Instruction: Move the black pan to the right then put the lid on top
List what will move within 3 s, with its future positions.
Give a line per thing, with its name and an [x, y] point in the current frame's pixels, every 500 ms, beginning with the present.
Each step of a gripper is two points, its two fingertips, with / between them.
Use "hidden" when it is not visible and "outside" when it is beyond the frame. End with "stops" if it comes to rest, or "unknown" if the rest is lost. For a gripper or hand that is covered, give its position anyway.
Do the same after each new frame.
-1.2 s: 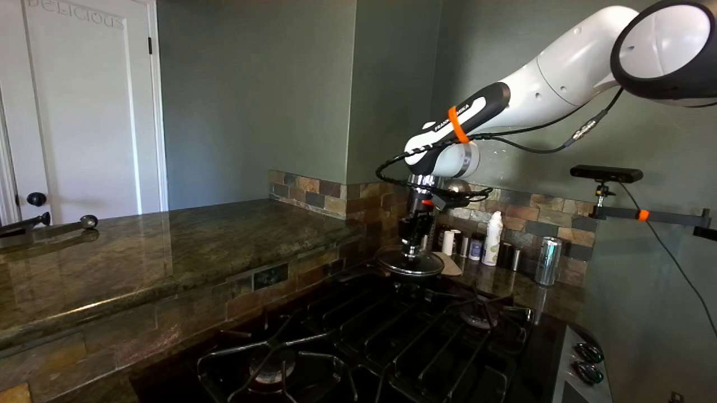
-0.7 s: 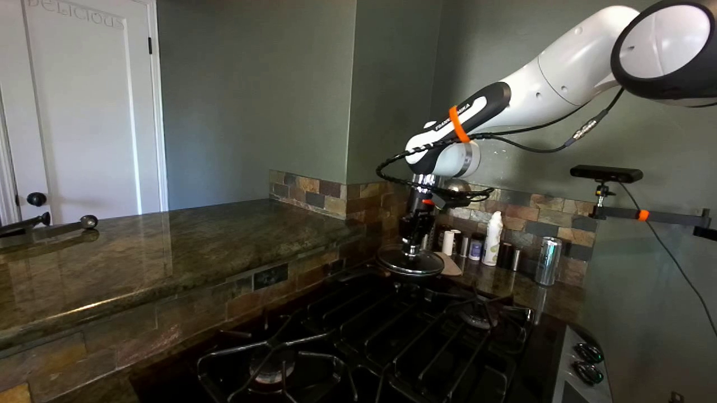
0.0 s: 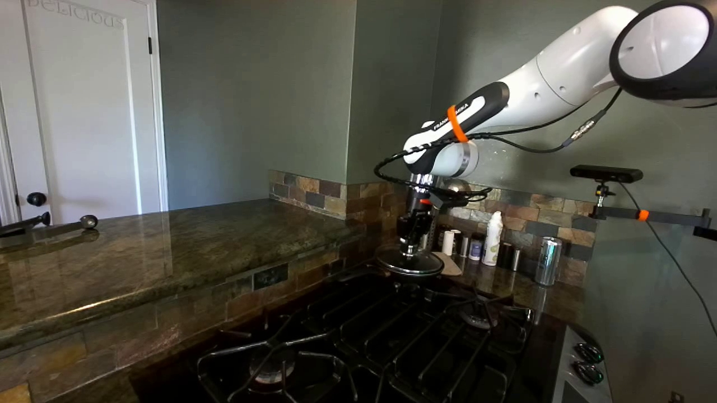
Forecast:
gripper: [415, 249]/[406, 251] [415, 250]/[405, 253] [416, 250]/[406, 252] [416, 250]/[406, 252] [418, 246]/[403, 249] [420, 235]/[401, 238] [432, 219]/[414, 225]

